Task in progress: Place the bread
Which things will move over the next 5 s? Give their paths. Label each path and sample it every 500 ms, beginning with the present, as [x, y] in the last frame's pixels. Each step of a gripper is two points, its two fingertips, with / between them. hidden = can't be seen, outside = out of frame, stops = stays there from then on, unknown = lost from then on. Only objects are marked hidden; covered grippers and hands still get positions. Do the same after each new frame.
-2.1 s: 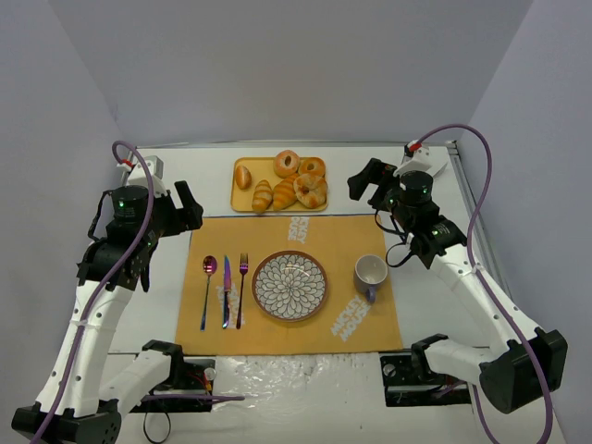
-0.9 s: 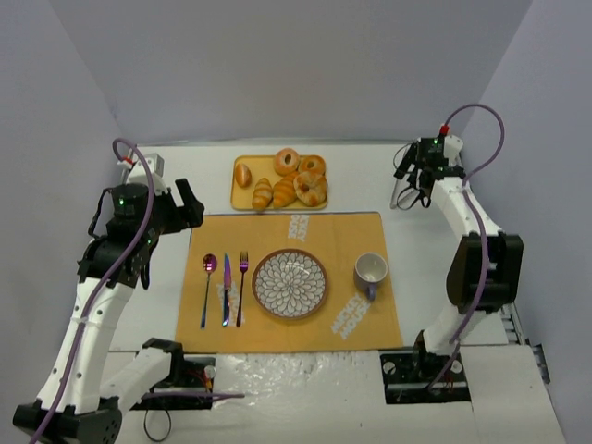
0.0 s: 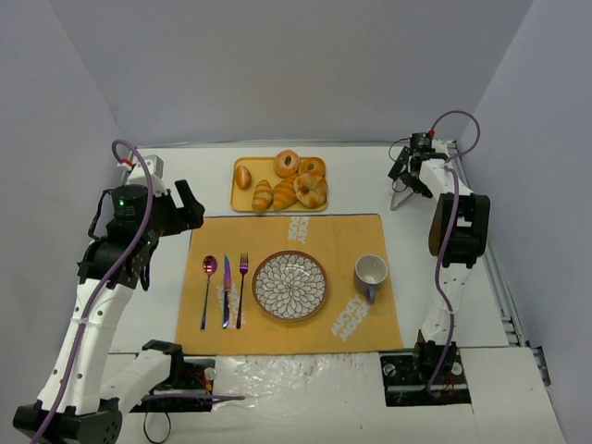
metal tongs: [411, 179] [411, 179] [411, 179] [411, 179] [411, 179] [412, 181] [409, 178] [395, 178] [363, 187] [334, 202] [331, 204]
right gripper: [391, 177]/[416, 191] [390, 179]/[414, 192] [388, 182]/[410, 195] [388, 181]/[410, 195] [394, 183]/[408, 193] [395, 189]/[410, 198] [391, 191]/[408, 199] [383, 192]/[401, 196] [357, 200]/[374, 198] [334, 215]/[348, 206] [331, 218]/[345, 209]

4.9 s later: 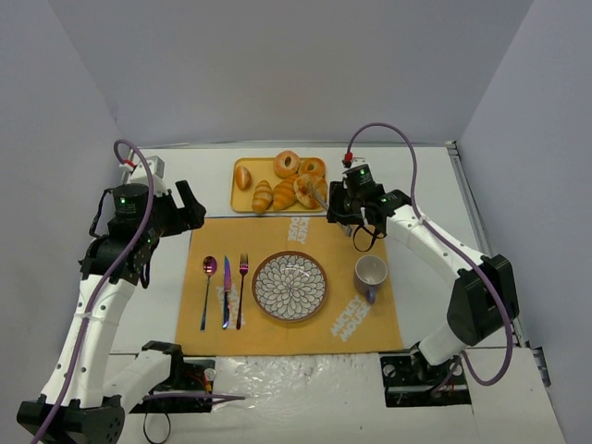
large twisted ring bread: [311, 190] [311, 190] [311, 190] [312, 186] [310, 181] [292, 178] [276, 242] [270, 264] [269, 266] [268, 272] [271, 277]
metal tongs: [331, 204] [327, 203] [328, 203] [330, 201] [331, 200] [326, 202] [314, 257] [308, 277] [305, 282] [302, 287] [306, 291]
right gripper: [331, 218]/[345, 209] [327, 218]/[341, 210] [330, 218]/[342, 210] [332, 216]/[344, 208] [334, 214]/[345, 206] [331, 217]/[342, 207] [320, 269]/[328, 258] [314, 290]/[322, 279] [312, 297]/[320, 286] [311, 302]/[319, 292] [313, 305]/[322, 294]

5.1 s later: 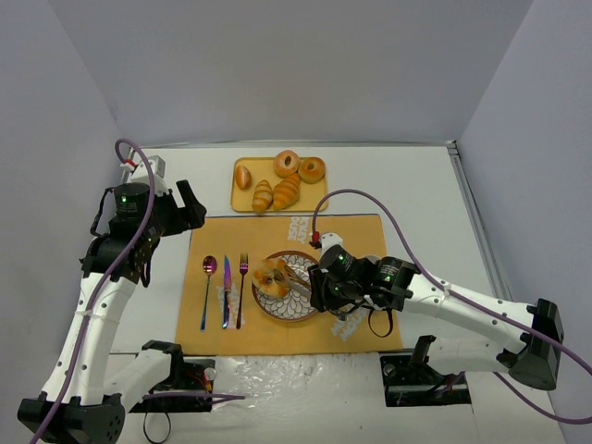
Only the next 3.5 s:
metal tongs: [307, 291] [309, 289] [311, 282] [332, 222] [392, 177] [418, 173] [416, 188] [416, 190]
right gripper: [314, 305]/[322, 294] [314, 306]/[323, 289] [314, 297]/[324, 278] [331, 242]/[349, 232] [377, 190]/[398, 194] [400, 185]/[420, 194] [394, 193]/[416, 206] [391, 191]/[416, 207]

